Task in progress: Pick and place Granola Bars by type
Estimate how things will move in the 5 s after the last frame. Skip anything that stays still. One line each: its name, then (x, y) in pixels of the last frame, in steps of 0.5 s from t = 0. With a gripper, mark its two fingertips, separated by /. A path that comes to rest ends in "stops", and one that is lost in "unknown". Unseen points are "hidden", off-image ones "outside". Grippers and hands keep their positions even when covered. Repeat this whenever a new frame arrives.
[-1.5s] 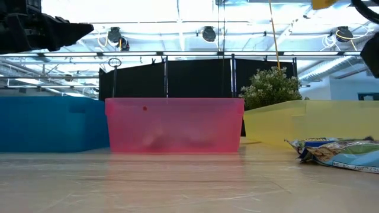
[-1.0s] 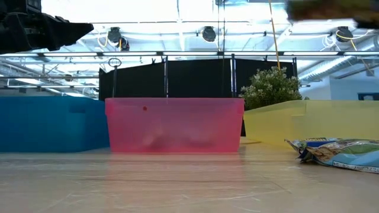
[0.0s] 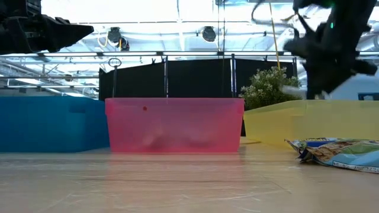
light blue granola bar: (345, 156) (345, 156) (345, 156) (345, 156) (345, 156) (345, 156) (345, 156) (345, 156) (345, 156) (344, 157) (331, 101)
robot's left gripper: (94, 29)/(92, 29) (94, 29)/(92, 30) (94, 30)/(92, 30) (94, 30)/(93, 30) (95, 34)/(94, 35) (95, 35)/(94, 35) (95, 34)/(94, 34) (96, 37)/(94, 38) (95, 39)/(94, 40) (95, 32)/(94, 33) (93, 29)/(92, 29)
robot's right gripper: (309, 97)/(313, 98) (295, 125)/(298, 126) (292, 124)/(300, 128) (267, 82)/(272, 88) (277, 43)/(277, 44) outside (338, 76)/(339, 76) (336, 93)/(339, 100) outside outside outside

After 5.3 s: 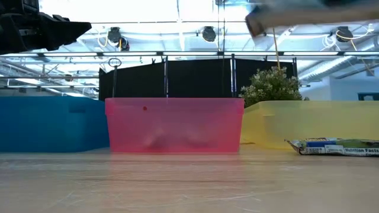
light blue granola bar: (313, 15) (293, 35) (300, 78) hidden hidden hidden hidden hidden hidden hidden hidden
robot's left gripper: (91, 26)/(90, 26) (91, 26)/(89, 26) (91, 27)/(90, 27) (92, 33)/(90, 34) (90, 30)/(88, 30) (87, 26)/(85, 27) (87, 30)/(85, 30) (88, 31)/(85, 31) (88, 37)/(86, 37) stops
robot's right gripper: (336, 22)/(332, 33) (287, 35)/(292, 37) (295, 78)/(300, 78) (280, 125)/(285, 126) (276, 116)/(286, 118) (291, 53)/(301, 58) (278, 47)/(281, 56) (373, 90)/(373, 90) outside/(356, 101) outside/(349, 121) (353, 123)/(332, 116)

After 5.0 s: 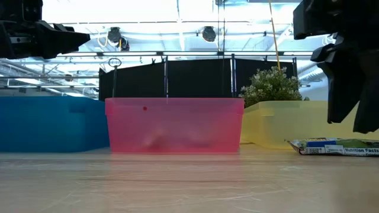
green and blue granola bar: (335, 147) (334, 147) (339, 149) (339, 133) (308, 76) hidden hidden hidden hidden hidden hidden
robot's left gripper: (90, 38)/(88, 38) (90, 37)/(88, 37) (90, 37)/(88, 37) (90, 37)/(88, 38) (91, 37)/(89, 38) (91, 37)/(89, 38) (91, 38)/(90, 39) (92, 38)/(91, 38) (88, 5)/(87, 4) (91, 18)/(91, 18) (95, 23)/(95, 23)
robot's right gripper: (353, 123)/(332, 116) (359, 146)/(339, 133) (374, 162)/(349, 152) outside/(376, 157) (308, 62)/(307, 66) (291, 82)/(294, 82) (295, 123)/(298, 124) (287, 113)/(296, 117) (274, 30)/(273, 32) (295, 37)/(295, 37) (305, 29)/(305, 29)

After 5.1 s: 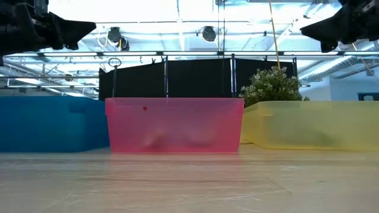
robot's left gripper: (96, 25)/(95, 25) (93, 30)/(93, 29) (100, 59)/(100, 59) (100, 51)/(100, 51) (100, 57)/(99, 56) stops
robot's right gripper: (303, 31)/(303, 31) (295, 45)/(295, 45) (293, 63)/(293, 63) (293, 60)/(293, 60) (297, 56)/(297, 56) stops

